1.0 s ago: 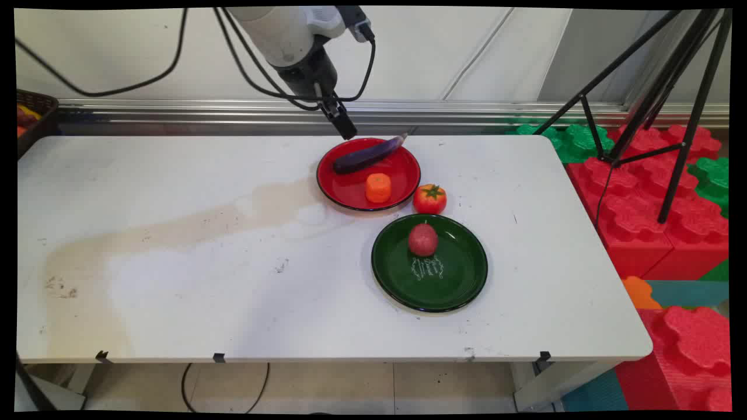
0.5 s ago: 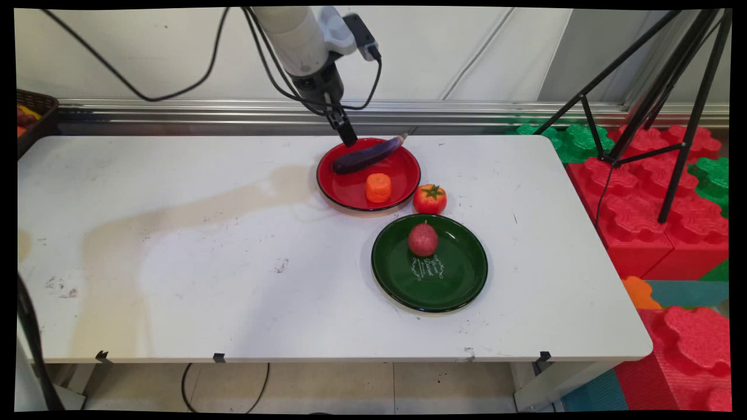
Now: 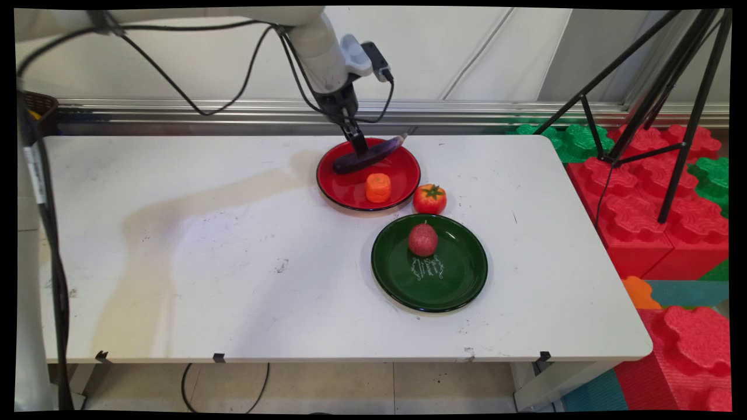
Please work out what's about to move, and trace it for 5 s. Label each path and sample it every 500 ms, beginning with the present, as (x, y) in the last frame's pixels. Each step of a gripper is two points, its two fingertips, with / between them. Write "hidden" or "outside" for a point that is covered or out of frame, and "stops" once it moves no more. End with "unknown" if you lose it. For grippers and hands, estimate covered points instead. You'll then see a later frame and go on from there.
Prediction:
purple eggplant: (368, 155) (368, 155) (368, 155) (369, 152) (359, 143) (348, 133) (331, 136) (308, 158) (305, 183) (302, 209) (307, 228)
robot gripper: (362, 155)/(353, 140) (373, 161)/(362, 146) (376, 163)/(366, 148) (374, 157)/(368, 149) (365, 147)/(359, 139) (356, 137)/(349, 129) (339, 139)/(331, 131) (316, 162)/(308, 152) (313, 189)/(305, 178) (311, 216)/(302, 204) (314, 235)/(307, 222)

